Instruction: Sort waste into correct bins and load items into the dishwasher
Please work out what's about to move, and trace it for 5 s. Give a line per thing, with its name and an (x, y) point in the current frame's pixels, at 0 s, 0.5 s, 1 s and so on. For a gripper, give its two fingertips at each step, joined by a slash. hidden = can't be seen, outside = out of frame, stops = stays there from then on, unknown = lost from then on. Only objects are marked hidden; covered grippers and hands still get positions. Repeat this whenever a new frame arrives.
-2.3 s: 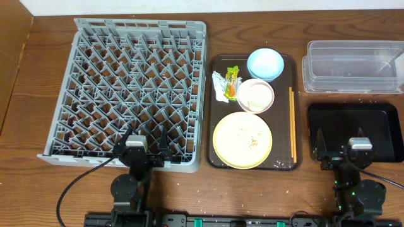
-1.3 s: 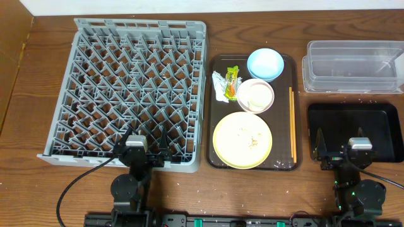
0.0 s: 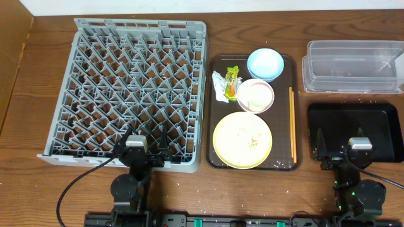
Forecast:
left gripper: (130, 128)/(164, 129) (130, 128)/(164, 129) (131, 128)/(165, 129) (143, 121)/(177, 129) (136, 110)/(173, 120) (187, 104)/(187, 110) (199, 91)/(199, 94) (164, 89)/(164, 92) (125, 91)/(125, 94) (112, 97)/(112, 100) (112, 97)/(112, 100)
right gripper: (319, 129)/(360, 128) (319, 129)/(360, 128) (319, 129)/(360, 128) (319, 129)/(360, 128) (319, 129)/(360, 128) (319, 129)/(360, 128) (319, 129)/(360, 128) (319, 129)/(360, 128) (322, 129)/(364, 127) (333, 131)/(382, 122) (303, 68)/(341, 44)

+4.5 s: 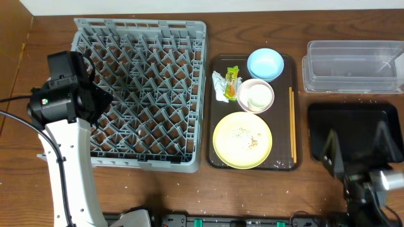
right gripper: (333, 131)/(382, 122) (303, 68)/(341, 44) (258, 50)/(284, 26) (206, 64)/(226, 49) (213, 89)/(232, 78) (219, 91)/(237, 83) (224, 94)/(239, 87) (227, 94)/(236, 90) (239, 84)/(244, 81) (288, 59)/(291, 56) (319, 52)/(315, 38)

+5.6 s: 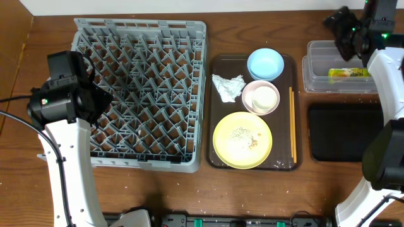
crumpled white napkin: (228, 88) (228, 88) (228, 88) (228, 88) (227, 88) hidden hidden (342, 70) stops
right gripper: (344, 57)/(326, 23) (254, 79)/(265, 63) (222, 93)/(241, 84) (225, 98)/(239, 91) (240, 90)/(245, 87) (303, 54)/(307, 50) (334, 61)/(321, 43) (316, 50)/(316, 32) (255, 84)/(280, 76) (245, 100)/(274, 94) (247, 102)/(272, 97)

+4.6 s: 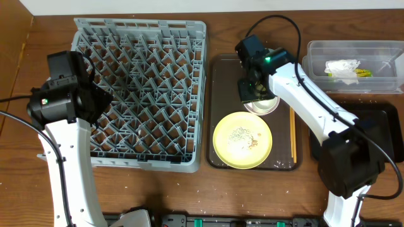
white cup: (264, 98) (264, 98) (262, 95) (209, 58) (145, 53) (120, 91) (124, 92) (131, 93) (149, 87) (153, 88) (153, 88)
right gripper: (246, 101)/(274, 95) (247, 103)/(272, 98) (247, 99)/(269, 95) (204, 63)/(219, 55) (147, 58)/(153, 48) (121, 94)/(127, 86) (128, 94)/(133, 87) (138, 92)/(142, 85) (160, 76)/(164, 67) (176, 66)/(186, 58) (228, 75)/(257, 72)

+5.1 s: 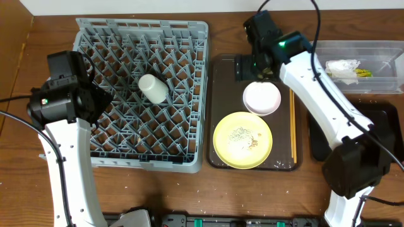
pink bowl: (261, 98) (261, 98) (260, 99) (231, 101) (185, 104) (138, 106) (130, 129) (132, 129) (145, 123) (157, 123) (157, 122)
right gripper: (239, 77)/(271, 74) (237, 102)/(265, 100) (236, 108)/(251, 105) (214, 107)/(221, 104) (175, 105)/(181, 102) (136, 102)/(141, 99) (126, 121)/(131, 119) (127, 117)/(133, 116) (141, 106)/(149, 105) (164, 101)/(171, 92) (173, 110)/(173, 95)

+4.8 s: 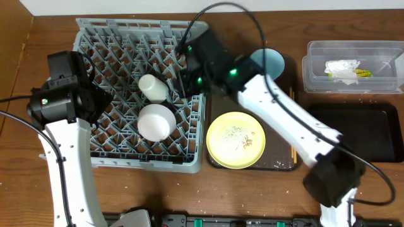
light blue bowl: (266, 65) (266, 65) (266, 65) (266, 65) (266, 65) (266, 65) (257, 61) (194, 13) (141, 40) (139, 53) (145, 44)
right gripper: (179, 96)/(178, 76) (163, 131)/(166, 125) (158, 130)/(162, 126) (168, 96)/(171, 92) (212, 60)/(226, 57) (234, 71)/(245, 69) (238, 68)/(244, 66) (190, 18)/(193, 14) (138, 45)/(141, 40) (135, 57)/(138, 53) (143, 48)/(147, 44)

